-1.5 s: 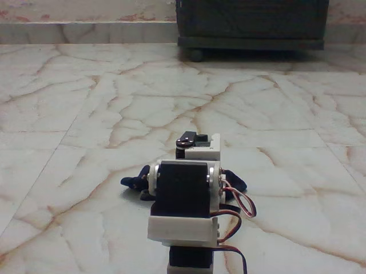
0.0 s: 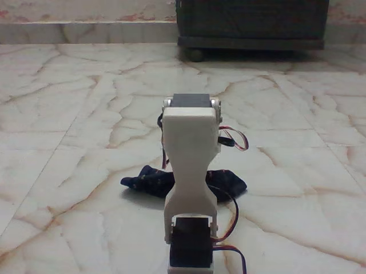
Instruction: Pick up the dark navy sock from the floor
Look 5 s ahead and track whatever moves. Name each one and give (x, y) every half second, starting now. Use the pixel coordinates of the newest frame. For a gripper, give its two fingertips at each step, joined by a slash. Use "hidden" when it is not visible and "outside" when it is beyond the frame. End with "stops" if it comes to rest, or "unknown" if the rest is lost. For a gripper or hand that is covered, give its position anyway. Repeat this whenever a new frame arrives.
dark navy sock: (184, 184) (184, 184) (184, 184) (184, 184) (190, 182) (198, 177) (201, 177) (206, 166) (209, 166) (205, 162) (202, 160)
gripper: (203, 171)/(203, 170) (205, 186)/(204, 181) (199, 207)/(200, 202) (199, 214)/(200, 210) (200, 214)/(200, 214) (207, 196)/(207, 196) (206, 191)/(206, 191) (209, 167)/(209, 167) (208, 171)/(208, 170) (207, 174)/(207, 174) (210, 166)/(210, 166)

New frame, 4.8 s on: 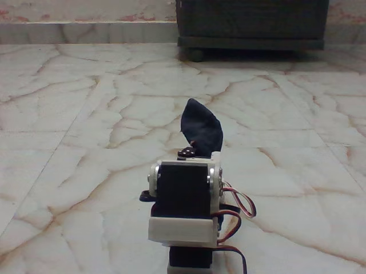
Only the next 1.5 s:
gripper: (208, 163)/(208, 163) (208, 167)/(208, 167) (208, 156)/(207, 156) (208, 156)/(207, 156)

